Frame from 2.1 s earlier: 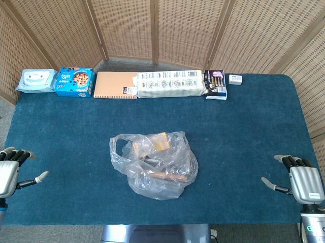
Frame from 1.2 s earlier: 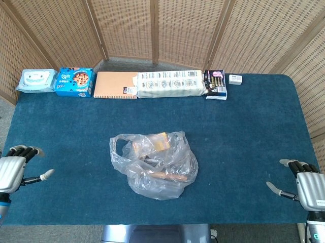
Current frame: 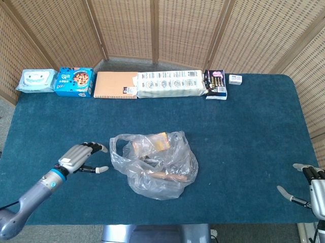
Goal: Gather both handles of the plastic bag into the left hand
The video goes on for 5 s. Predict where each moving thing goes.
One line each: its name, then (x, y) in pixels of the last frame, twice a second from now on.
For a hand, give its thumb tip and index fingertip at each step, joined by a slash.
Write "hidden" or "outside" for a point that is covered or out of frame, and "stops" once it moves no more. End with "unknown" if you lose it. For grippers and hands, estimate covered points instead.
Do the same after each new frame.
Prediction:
clear plastic bag with groceries: (156, 165) (159, 164) (161, 164) (161, 163) (161, 163) (160, 163) (161, 163) (161, 162) (161, 162) (162, 161) (163, 160)
left robot hand: (108, 168)/(107, 151) (129, 161)/(129, 145) (133, 148)/(139, 138) (134, 135)/(145, 132) (130, 125)/(147, 130) (130, 122)/(148, 131) (136, 117)/(157, 125) (130, 112)/(158, 121) (118, 110)/(151, 121) (117, 109)/(152, 120) (123, 106)/(158, 119)
right robot hand: (278, 187)/(293, 165) (281, 187)/(297, 166) (282, 188)/(297, 167) (283, 189)/(299, 168) (284, 189)/(300, 168) (285, 189)/(301, 168) (287, 190)/(304, 168) (282, 187)/(297, 165) (270, 179)/(280, 156) (260, 169)/(265, 144) (248, 163)/(251, 136)

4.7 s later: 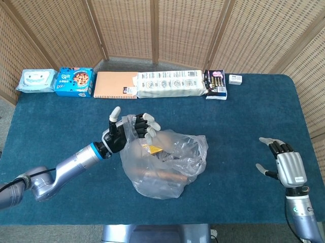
clear plastic bag with groceries: (162, 161) (164, 160) (166, 159) (167, 159) (167, 159) (166, 158) (166, 157) (167, 156) (169, 154) (170, 152) (171, 151)
left robot hand: (119, 107)/(154, 119) (126, 105)/(161, 118) (138, 102)/(172, 116) (142, 101)/(176, 116) (146, 100)/(180, 116) (148, 100)/(181, 116) (142, 100)/(176, 115) (135, 100)/(169, 114) (129, 100)/(162, 112) (131, 102)/(161, 115) (138, 105)/(166, 117)
right robot hand: (256, 165)/(259, 139) (242, 161)/(245, 135) (226, 157)/(231, 130) (215, 156)/(218, 130) (203, 156)/(206, 131) (191, 150)/(199, 123) (199, 140)/(211, 113) (206, 129)/(222, 102) (211, 120)/(228, 91) (212, 115)/(232, 82) (210, 116)/(232, 78)

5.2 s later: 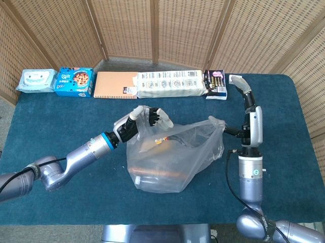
left robot hand: (141, 107)/(168, 118) (148, 113)/(174, 124) (153, 113)/(179, 126) (162, 113)/(186, 126) (168, 115)/(192, 127) (173, 117)/(197, 124) (178, 122)/(204, 128) (177, 122)/(203, 129) (174, 119)/(201, 127) (175, 119)/(196, 133) (176, 121)/(192, 140)
right robot hand: (209, 117)/(232, 77) (206, 112)/(229, 74) (202, 106)/(225, 68) (193, 107)/(213, 68) (190, 105)/(210, 66) (187, 105)/(207, 65) (185, 103)/(205, 63) (185, 100)/(204, 60) (185, 97)/(205, 57) (181, 101)/(198, 61) (177, 101)/(193, 62)

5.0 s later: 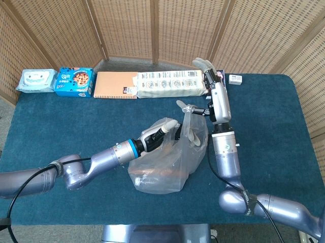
clear plastic bag with groceries: (169, 153) (168, 152) (167, 150) (166, 149) (166, 148) stops
left robot hand: (176, 121)/(192, 140) (169, 116)/(184, 137) (165, 108)/(181, 131) (160, 101)/(179, 125) (157, 99)/(176, 121) (157, 98)/(177, 121) (159, 98)/(178, 120) (155, 95)/(175, 117) stops
right robot hand: (177, 101)/(193, 62) (181, 101)/(197, 63) (189, 102)/(202, 65) (193, 107)/(206, 69) (200, 108)/(214, 69) (203, 113)/(215, 73) (199, 117)/(209, 76) (209, 120)/(220, 78) (213, 122)/(224, 79) (211, 123)/(222, 80) (220, 119)/(235, 77)

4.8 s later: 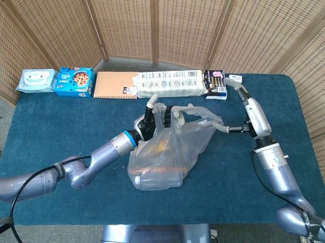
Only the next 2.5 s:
clear plastic bag with groceries: (166, 146) (166, 145) (164, 146) (160, 143) (161, 136) (169, 121)
left robot hand: (157, 95)/(177, 117) (152, 94)/(173, 117) (151, 93)/(173, 119) (155, 93)/(166, 116) (157, 87)/(157, 107) (161, 78)/(152, 96)
right robot hand: (212, 123)/(224, 80) (233, 113)/(250, 71) (250, 103)/(276, 65) (253, 114)/(270, 78) (260, 129)/(271, 98) (268, 139)/(277, 110)

